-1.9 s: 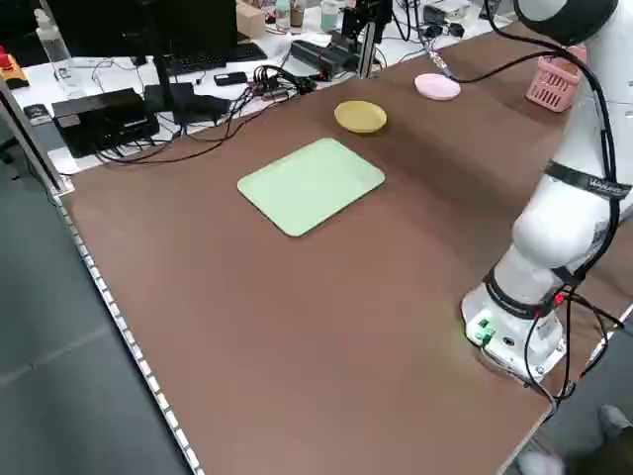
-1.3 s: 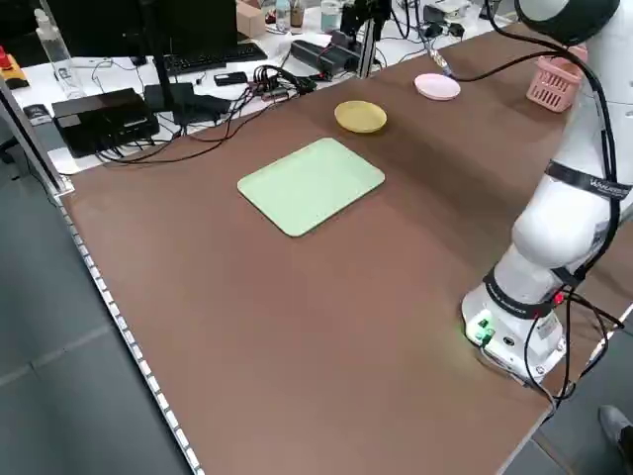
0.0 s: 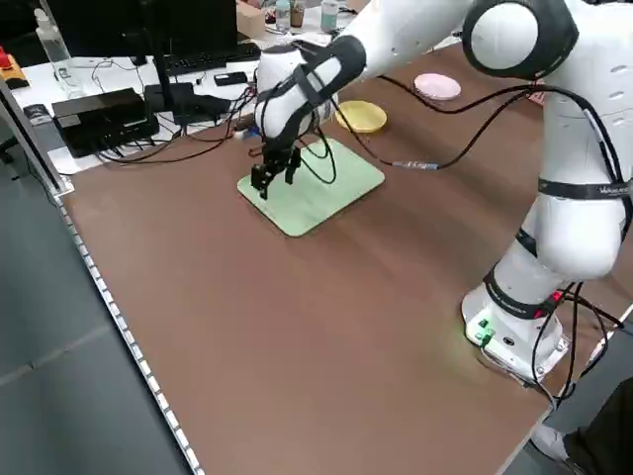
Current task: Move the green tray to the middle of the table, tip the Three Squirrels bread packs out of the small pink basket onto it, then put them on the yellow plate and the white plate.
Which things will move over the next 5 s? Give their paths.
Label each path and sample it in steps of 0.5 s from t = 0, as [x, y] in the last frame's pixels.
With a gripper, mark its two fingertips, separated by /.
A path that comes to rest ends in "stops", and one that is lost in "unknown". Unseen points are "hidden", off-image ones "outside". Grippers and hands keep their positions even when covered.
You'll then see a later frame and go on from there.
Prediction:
green tray: [311, 186] [311, 186] [310, 185] [309, 183] [309, 182] [315, 186] [348, 197] [386, 182] [427, 161] [467, 140] [465, 146]
left gripper: [263, 198]/[290, 183] [261, 214]/[287, 198] [265, 218]/[283, 205] [269, 220]/[279, 211] [274, 222]/[276, 217] [286, 227]/[288, 222] [311, 232]/[313, 227] [352, 212]/[355, 207] [398, 185]/[400, 181] [443, 158]/[446, 154] [437, 160]/[447, 154]

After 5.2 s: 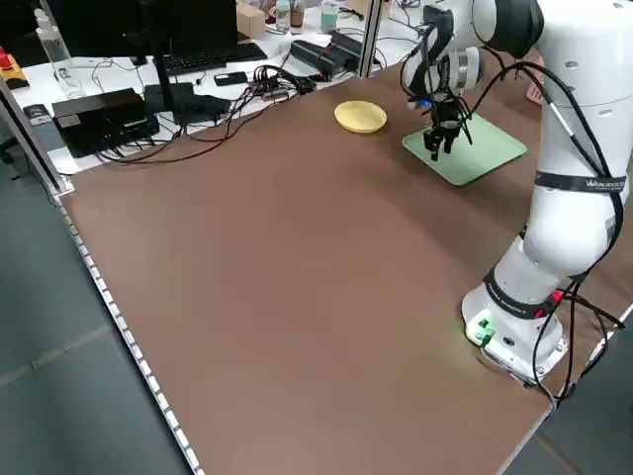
small pink basket: [559, 77] [559, 77] [559, 77] [559, 77] [560, 77] [560, 73] [557, 54] [554, 35] [537, 37] [511, 54] [491, 68]
left gripper: [434, 160]/[448, 153] [385, 121]/[405, 115] [336, 81]/[362, 76] [317, 70]/[343, 64] [319, 55]/[347, 48] [324, 41]/[353, 34] [316, 32]/[345, 25] [309, 23]/[337, 16] [315, 22]/[344, 14] [329, 26]/[360, 18] [338, 28]/[370, 21]
right gripper: outside outside outside [550, 79]/[560, 76] [552, 81]/[559, 78] [555, 77]/[559, 74] [557, 52]/[561, 49] [558, 27]/[562, 25] [543, 21]/[547, 19] [518, 27]/[522, 25] [499, 35]/[503, 33]

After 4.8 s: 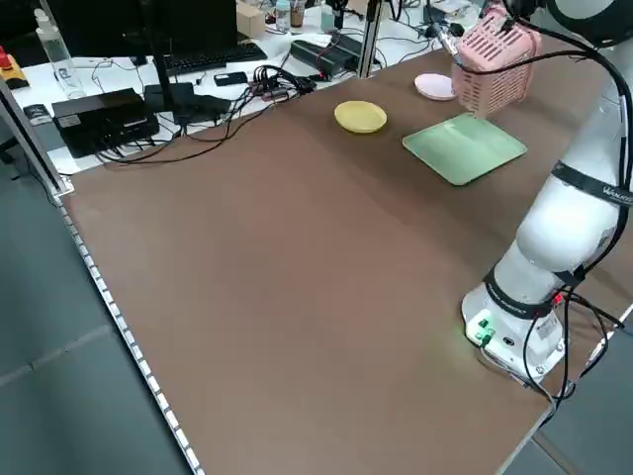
small pink basket: [496, 63] [485, 76] [475, 89] [466, 100] [464, 103] [463, 104] [464, 103] [465, 105] [467, 108] stops
right gripper: [502, 31]/[506, 29] [494, 42]/[498, 40] [485, 53]/[489, 51] [479, 63]/[483, 61] [479, 68]/[483, 66] [482, 68]/[486, 67] [485, 66]/[489, 64] [489, 66]/[492, 65] [492, 69]/[496, 68] stops

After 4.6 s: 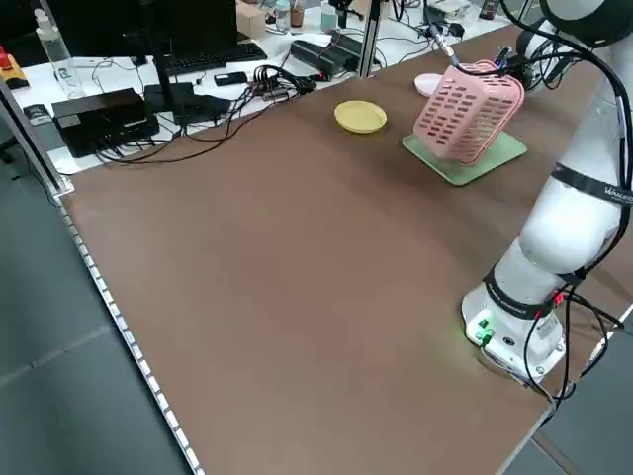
small pink basket: [469, 112] [468, 109] [467, 106] [469, 106] [475, 107] [478, 108] [479, 107] [476, 105] [471, 101] [466, 98] [461, 92]
right gripper: [497, 73]/[500, 71] [496, 72]/[499, 70] [496, 70]/[499, 68] [498, 69]/[501, 68] [504, 70]/[507, 68] [507, 70]/[510, 68] [509, 69]/[512, 67] [506, 68]/[509, 66] [501, 65]/[504, 63] [497, 62]/[500, 60] [493, 57]/[496, 55]

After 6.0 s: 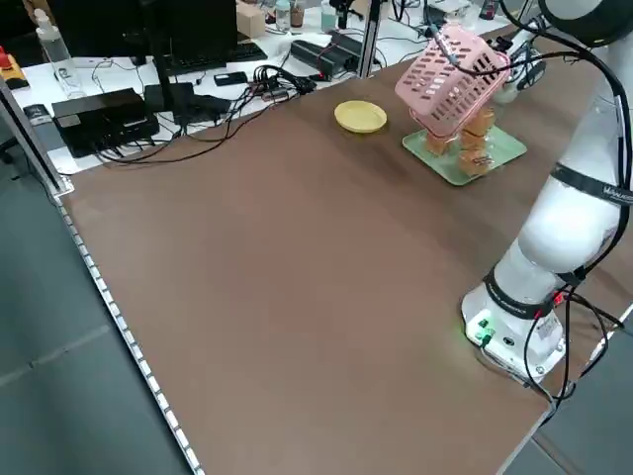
small pink basket: [452, 81] [456, 64] [460, 46] [475, 38] [505, 43] [535, 47] [540, 55] [546, 63] [550, 70] [549, 75] [549, 80]
left gripper: [342, 29]/[375, 22] [347, 38]/[378, 32] [351, 48]/[380, 42] [361, 56]/[389, 50] [379, 62]/[407, 55] [397, 68]/[424, 60] [410, 85]/[434, 77] [423, 102]/[443, 93] [433, 117]/[449, 108] [425, 128]/[441, 119] [417, 139]/[433, 130]
right gripper: [487, 46]/[490, 44] outside outside outside outside [550, 34]/[554, 32] [550, 45]/[554, 43] [551, 56]/[555, 54] [551, 65]/[555, 62] outside outside

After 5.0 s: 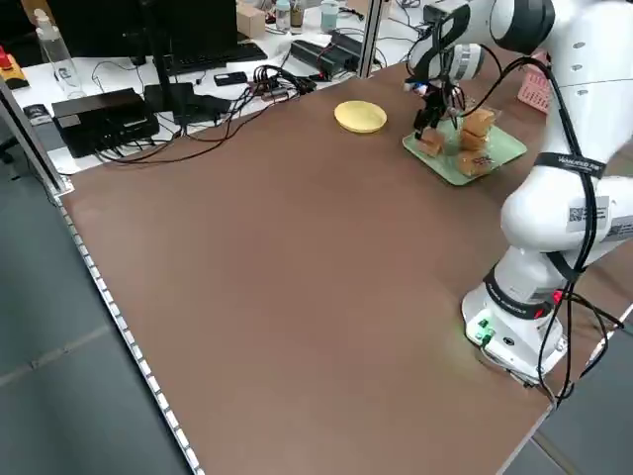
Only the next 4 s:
wrapped bread pack: [474, 163] [474, 163] [474, 163] [473, 163] [469, 164] [461, 165] stops
left gripper: [417, 139]/[433, 130] [408, 128]/[424, 118] [445, 137]/[463, 131] [467, 148]/[487, 146] [466, 158]/[487, 157] [457, 148]/[477, 148] [455, 136]/[473, 134] [464, 119]/[476, 114] [469, 109]/[478, 102]

